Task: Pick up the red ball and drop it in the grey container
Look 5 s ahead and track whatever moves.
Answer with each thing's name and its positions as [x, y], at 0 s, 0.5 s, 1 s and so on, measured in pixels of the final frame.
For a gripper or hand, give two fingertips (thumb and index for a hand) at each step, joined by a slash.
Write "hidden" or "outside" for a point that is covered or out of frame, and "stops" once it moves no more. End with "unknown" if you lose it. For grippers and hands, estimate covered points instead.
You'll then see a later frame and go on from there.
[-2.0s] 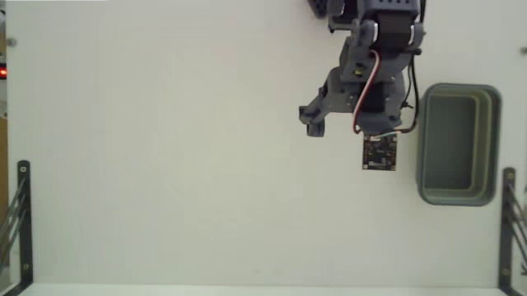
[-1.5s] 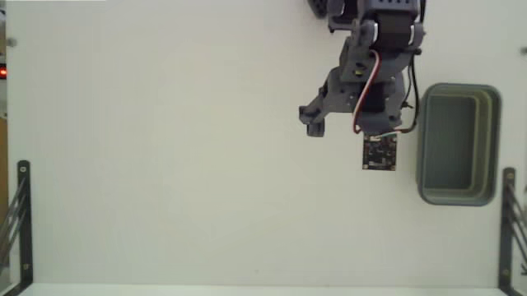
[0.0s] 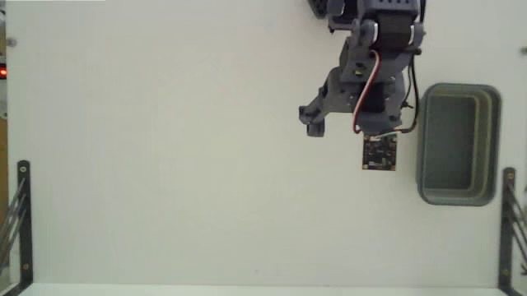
red ball: hidden hidden hidden hidden [217, 100] [240, 173] stops
human hand: outside outside outside outside [231, 97]/[214, 127] [250, 146]/[237, 194] outside outside outside outside outside

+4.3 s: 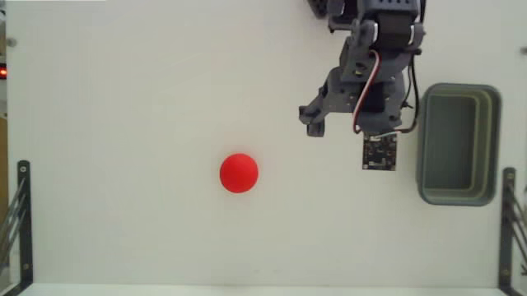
gripper: [359, 126]/[358, 59] [359, 126]/[358, 59] [359, 126]/[358, 59] [359, 126]/[358, 59] [359, 126]/[358, 59] [359, 126]/[358, 59] [359, 126]/[358, 59] [359, 126]/[358, 59] [359, 126]/[358, 59] [359, 126]/[358, 59] [345, 126]/[351, 59]

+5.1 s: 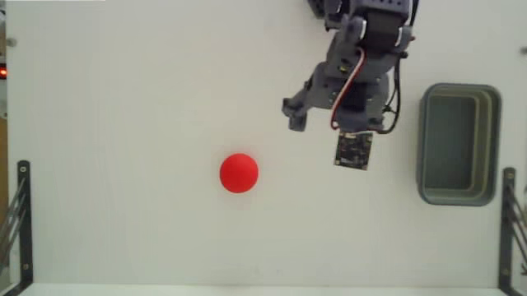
gripper: [341, 125]/[349, 59] [326, 122]/[342, 58] [310, 117]/[334, 57] [294, 111]/[326, 54] [285, 106]/[321, 52] [285, 106]/[322, 52] [286, 106]/[322, 52] [288, 108]/[323, 53] [276, 128]/[312, 71] [257, 161]/[293, 104] [247, 180]/[283, 122]

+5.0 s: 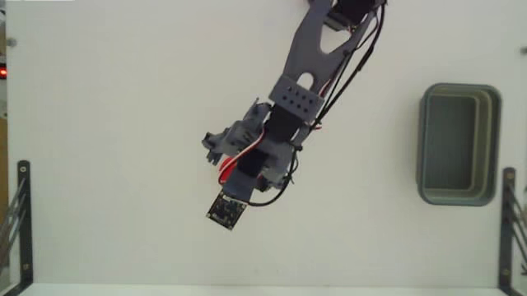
gripper: [247, 180]/[283, 122] [246, 181]/[282, 124] [249, 183]/[284, 125] [248, 183]/[284, 124] [248, 183]/[284, 124] [246, 186]/[282, 128] [246, 187]/[281, 129] [244, 190]/[279, 132] [244, 190]/[279, 132] [243, 193]/[278, 135] [242, 193]/[277, 136]

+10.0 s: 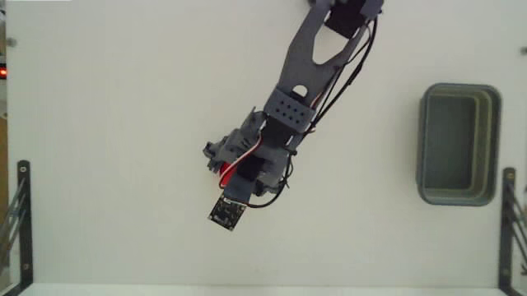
gripper: [243, 189]/[271, 143] [243, 190]/[270, 146] [243, 190]/[268, 149] [243, 190]/[267, 151] [243, 190]/[265, 153] [243, 190]/[263, 156] stops

